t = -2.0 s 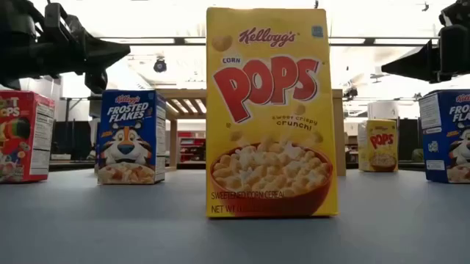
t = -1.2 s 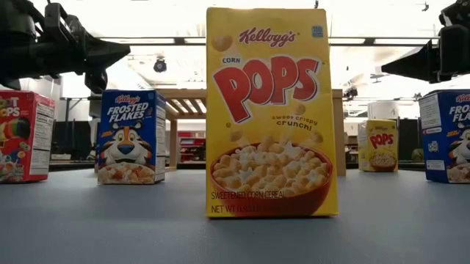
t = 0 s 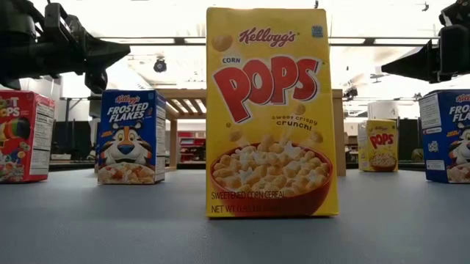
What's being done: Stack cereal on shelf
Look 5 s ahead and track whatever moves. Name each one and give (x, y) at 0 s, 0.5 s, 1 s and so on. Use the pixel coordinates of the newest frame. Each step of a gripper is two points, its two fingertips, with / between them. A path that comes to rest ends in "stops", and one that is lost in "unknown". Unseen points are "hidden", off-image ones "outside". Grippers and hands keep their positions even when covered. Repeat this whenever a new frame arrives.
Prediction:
robot's right gripper: (384, 71)/(384, 71) (384, 71)/(384, 71) (384, 71)/(384, 71) (384, 69)/(384, 69) (408, 33)/(407, 34) outside outside outside outside outside outside

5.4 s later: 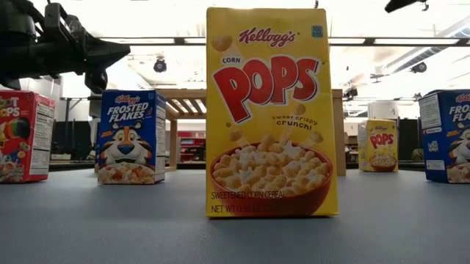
robot's right gripper: outside/(397, 5) (425, 16)/(412, 27) (440, 28)/(426, 40) (453, 36)/(438, 49) (465, 35)/(441, 54) (460, 51)/(437, 68) (469, 59)/(440, 73) outside/(440, 76) (466, 77)/(437, 86) outside/(444, 107) outside/(447, 114)

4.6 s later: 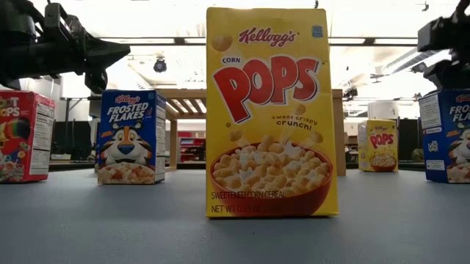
blue Frosted Flakes cereal box: (452, 136) (452, 136) (453, 136) (452, 133) (446, 117) (433, 87) (399, 63) (352, 43) (310, 26) (292, 26) hidden
robot's right gripper: outside/(446, 113) outside/(449, 113) outside/(454, 112) outside/(455, 112) (466, 84)/(447, 92) (451, 60)/(433, 70) (398, 6)/(386, 19) (348, 12)/(344, 19) (322, 3)/(319, 10) (301, 6)/(300, 13) (287, 17)/(286, 23)

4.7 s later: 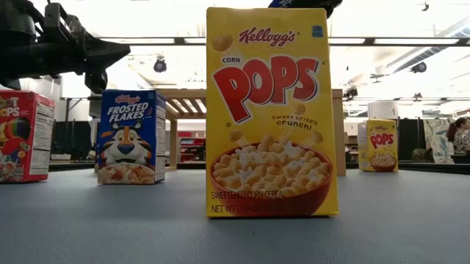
robot's right gripper: (295, 8)/(294, 15) (280, 25)/(280, 30) (277, 46)/(278, 49) (283, 51)/(284, 55) (288, 54)/(289, 59) (289, 71)/(289, 74) (289, 72)/(289, 75) (289, 73)/(289, 76) (292, 73)/(291, 76) stops

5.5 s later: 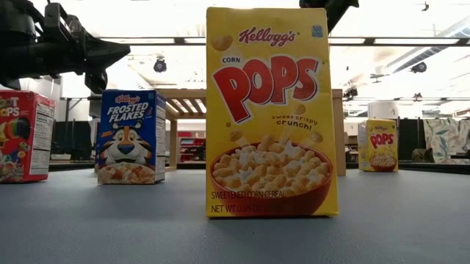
robot's right gripper: (297, 61)/(296, 65) (302, 61)/(302, 65) (301, 53)/(304, 56) (303, 68)/(307, 71) (304, 74)/(308, 77) (305, 76)/(310, 79) (312, 79)/(316, 83) (312, 79)/(313, 84) (305, 82)/(304, 89) (300, 91)/(300, 97) (301, 92)/(302, 98)

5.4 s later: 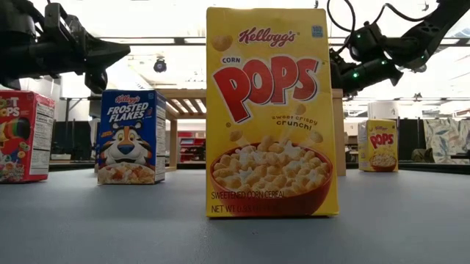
robot's right gripper: (300, 94)/(302, 99) (298, 88)/(299, 94) (296, 87)/(297, 93) (294, 90)/(297, 95) (295, 93)/(298, 98) (313, 73)/(313, 78) (327, 46)/(324, 55) (322, 58)/(321, 63) (312, 65)/(312, 70) stops

